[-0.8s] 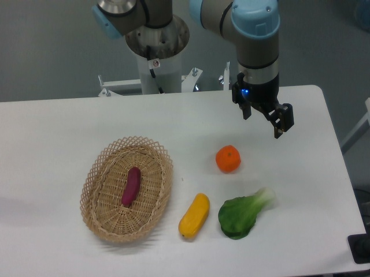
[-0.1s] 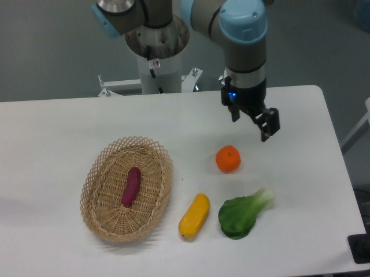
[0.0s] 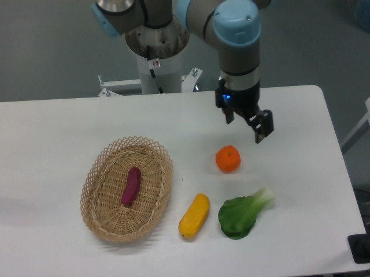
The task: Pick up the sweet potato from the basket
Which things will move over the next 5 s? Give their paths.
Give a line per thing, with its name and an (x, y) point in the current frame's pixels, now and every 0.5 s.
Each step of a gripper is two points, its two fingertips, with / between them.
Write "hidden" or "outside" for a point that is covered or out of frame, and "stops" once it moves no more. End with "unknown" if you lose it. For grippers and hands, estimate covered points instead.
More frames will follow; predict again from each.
purple sweet potato: (131, 186) (131, 186) (131, 186) (131, 186) (131, 186) (131, 186) (131, 186) (128, 189) (134, 197) (153, 204) (228, 179)
gripper: (259, 139)/(233, 121) (221, 151)/(192, 137) (179, 175)/(148, 165) (155, 185)/(126, 176) (149, 180)/(122, 170) (146, 180)/(120, 169) (147, 181)/(121, 171) (142, 180)/(131, 175) (140, 182)/(133, 179) (165, 193)/(156, 191) (243, 169)/(234, 166)

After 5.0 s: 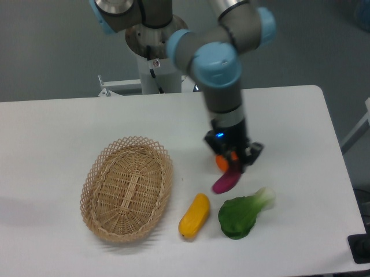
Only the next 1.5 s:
purple sweet potato: (228, 179) (273, 147) (280, 142) (280, 142)
gripper: (243, 169)/(234, 166) (290, 139)/(281, 136) (296, 136)/(287, 132) (296, 136)/(287, 132)

